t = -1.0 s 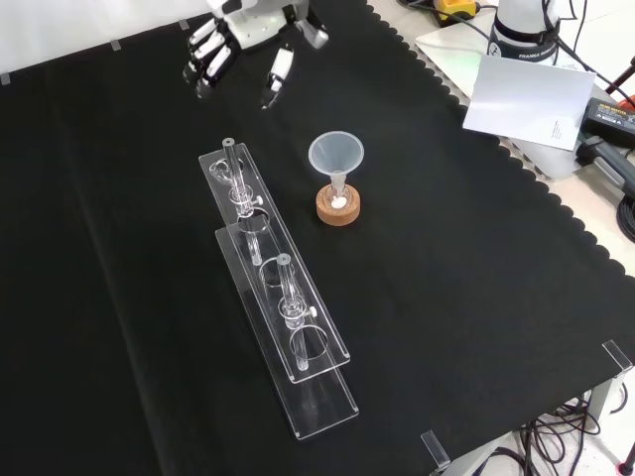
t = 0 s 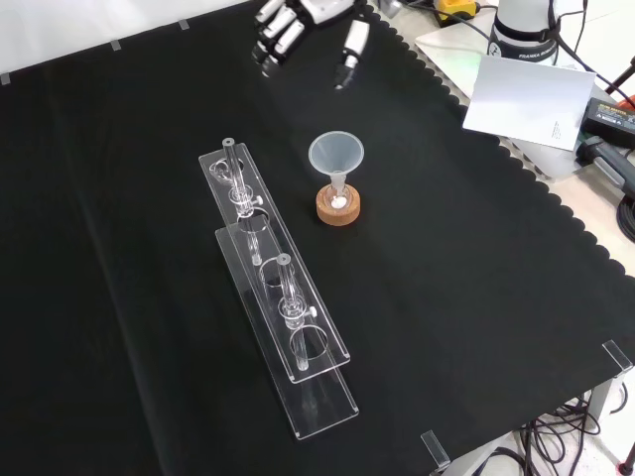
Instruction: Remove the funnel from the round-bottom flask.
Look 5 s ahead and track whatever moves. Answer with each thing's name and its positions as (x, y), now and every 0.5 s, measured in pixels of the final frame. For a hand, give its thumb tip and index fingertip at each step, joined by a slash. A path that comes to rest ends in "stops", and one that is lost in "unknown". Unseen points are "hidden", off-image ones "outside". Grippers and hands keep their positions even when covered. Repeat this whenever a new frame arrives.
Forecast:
white five-fingered robot hand: (339, 87)/(267, 75) (377, 97)/(299, 90) (384, 115)/(299, 116) (393, 132)/(309, 143) (398, 144)/(315, 161) (393, 157)/(309, 177) (390, 156)/(306, 175) (388, 155)/(304, 174) (386, 154)/(303, 173) (385, 158)/(303, 177) (379, 156)/(299, 175)

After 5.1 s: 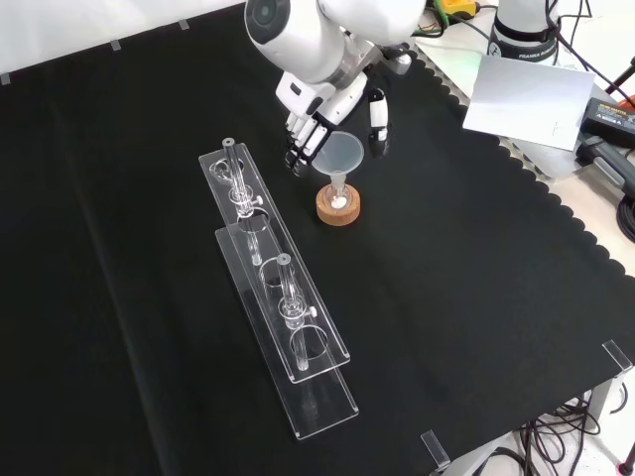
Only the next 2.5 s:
translucent plastic funnel: (336, 159) (340, 160) (339, 157) (339, 149) (339, 135) (335, 100)
white five-fingered robot hand: (378, 156)/(299, 175) (381, 163)/(304, 184) (373, 164)/(307, 178) (373, 156)/(308, 166) (372, 143)/(307, 151) (367, 114)/(299, 114)

